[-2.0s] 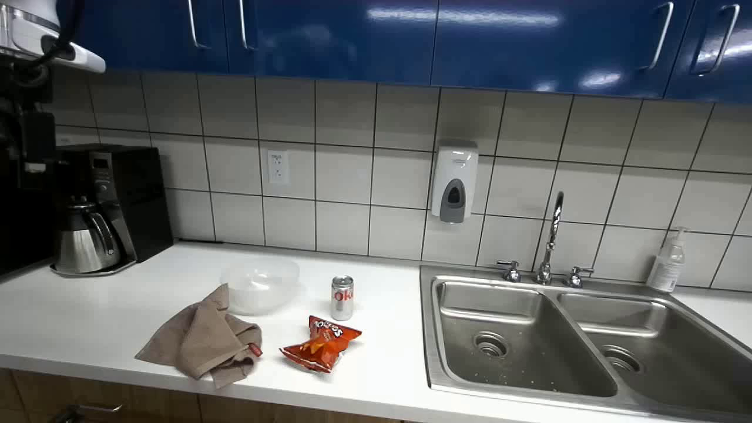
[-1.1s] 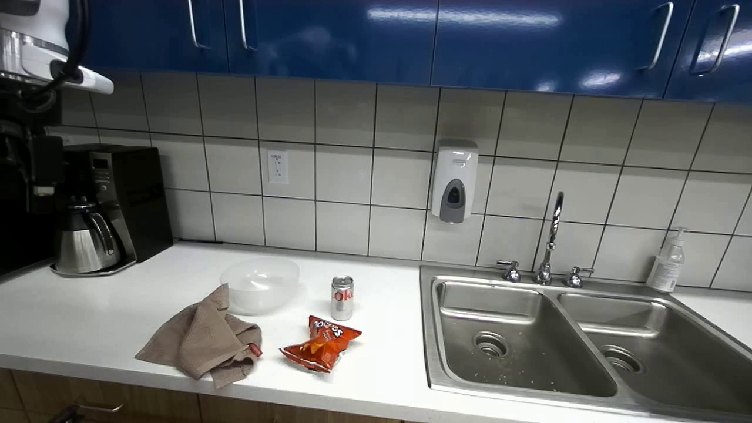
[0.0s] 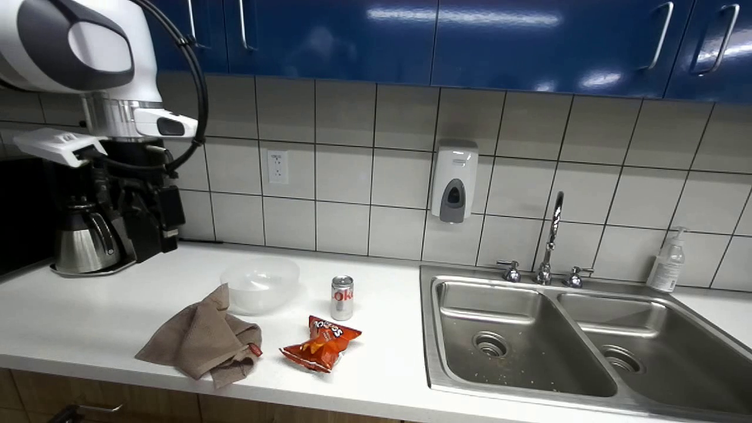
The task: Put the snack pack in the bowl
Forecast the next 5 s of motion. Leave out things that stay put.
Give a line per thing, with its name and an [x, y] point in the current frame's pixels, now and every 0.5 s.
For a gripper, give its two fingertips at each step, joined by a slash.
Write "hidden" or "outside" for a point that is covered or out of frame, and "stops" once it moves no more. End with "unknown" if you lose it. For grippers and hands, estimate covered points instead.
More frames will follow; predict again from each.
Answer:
gripper: [171, 249]/[137, 238] [229, 273]/[197, 260] [270, 303]/[236, 291] [307, 324]/[273, 313] [338, 336]/[306, 324] [336, 344]/[309, 330] [333, 344]/[309, 331] [336, 340]/[312, 327] [341, 335]/[317, 321] [339, 333]/[315, 320] [329, 340]/[317, 333]

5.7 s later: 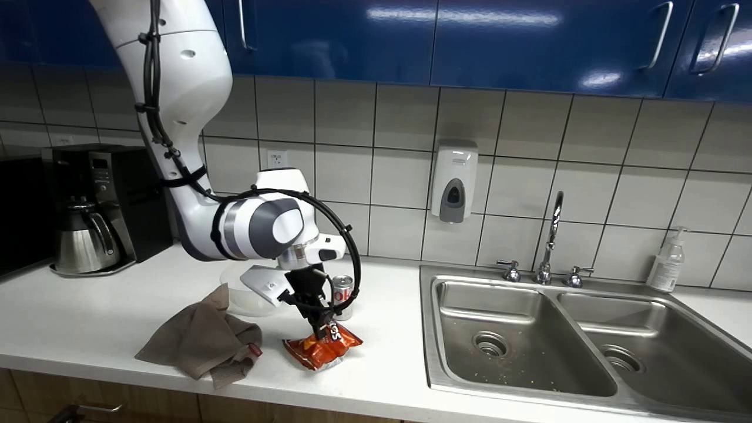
red Doritos snack bag: [323, 344] [320, 309] [305, 281] [271, 262] [255, 257] [257, 263] [259, 274] [262, 284] stops
gripper: [321, 338]/[321, 338] [321, 302]/[321, 302] [308, 270]/[307, 270] [268, 252]/[268, 251] [249, 246]/[249, 246] [256, 258]/[256, 258] [264, 269]/[263, 269] [269, 274]/[260, 267] [264, 262]/[244, 248] [233, 267]/[208, 251] [204, 255]/[172, 238]

